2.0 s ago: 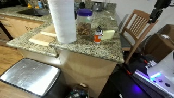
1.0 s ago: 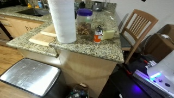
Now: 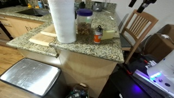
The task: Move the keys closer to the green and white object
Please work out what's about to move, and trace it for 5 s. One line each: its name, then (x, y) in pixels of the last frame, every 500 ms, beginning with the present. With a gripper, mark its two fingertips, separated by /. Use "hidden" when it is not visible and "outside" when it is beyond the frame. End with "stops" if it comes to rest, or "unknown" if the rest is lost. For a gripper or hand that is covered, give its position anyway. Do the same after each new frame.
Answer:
bunch of keys: (100, 30) (100, 30) (100, 30) (100, 30) (100, 30) (99, 31) (100, 31) (101, 41) (102, 42) stops
gripper: (130, 6)/(138, 12) (125, 14)/(132, 20) (110, 21)/(113, 29) (107, 22)/(109, 30) (100, 26)/(101, 34) (97, 29)/(98, 34) (98, 28)/(98, 32) (105, 11)/(104, 14) (112, 6)/(112, 10) (119, 20)/(124, 23) (114, 35)/(118, 42)

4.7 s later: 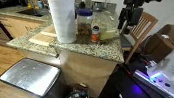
bunch of keys: (102, 42) (102, 42) (102, 42) (102, 42) (102, 43) (105, 38) (109, 27) (112, 14) (112, 14) (111, 13) (108, 12)
yellow sponge: (107, 35) (107, 35) (107, 35) (107, 35) (107, 36) (107, 39) (107, 41) stops
gripper: (119, 29)/(125, 33) (109, 37)/(112, 44) (104, 38)/(106, 46) (102, 40)/(104, 47) (102, 43)/(102, 46) (103, 42)/(103, 42) (108, 24)/(109, 24) (113, 9)/(113, 9) (112, 9)/(112, 9) (111, 12)/(111, 12) (107, 7)/(107, 7)

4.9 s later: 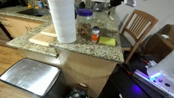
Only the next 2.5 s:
bunch of keys: (109, 11) (104, 13) (100, 15) (96, 17) (95, 18) (94, 20)
gripper: (109, 8)/(108, 8) (105, 8)/(104, 7) (100, 13)/(99, 13) (97, 17)/(96, 17) (95, 19)/(94, 19) (97, 17)/(94, 15)

